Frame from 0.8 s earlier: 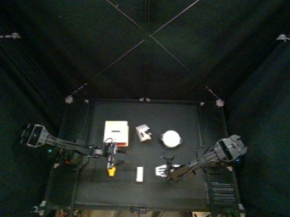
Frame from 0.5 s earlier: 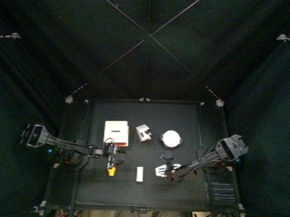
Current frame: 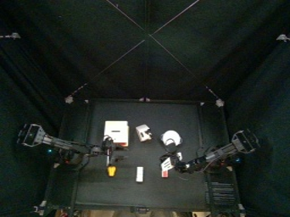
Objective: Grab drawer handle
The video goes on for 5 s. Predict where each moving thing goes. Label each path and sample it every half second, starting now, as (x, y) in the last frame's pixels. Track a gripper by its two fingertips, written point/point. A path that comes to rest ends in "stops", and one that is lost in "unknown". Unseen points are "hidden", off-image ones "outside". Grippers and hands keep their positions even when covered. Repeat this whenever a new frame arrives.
left gripper: (129, 149)/(128, 158) (128, 146)/(127, 154) (126, 143)/(125, 151) (124, 144)/(122, 151) (121, 146)/(119, 153) (119, 153)/(116, 159) (118, 160)/(113, 165) (114, 155)/(110, 161) (116, 149)/(113, 155) (117, 145)/(115, 152) (117, 145)/(115, 151)
right gripper: (161, 160)/(161, 157) (150, 146)/(150, 142) (139, 131)/(139, 128) (130, 129)/(131, 126) (122, 130)/(123, 128) (122, 129)/(122, 127) (123, 128)/(124, 126) (125, 127)/(125, 125) (124, 127)/(124, 125) stops

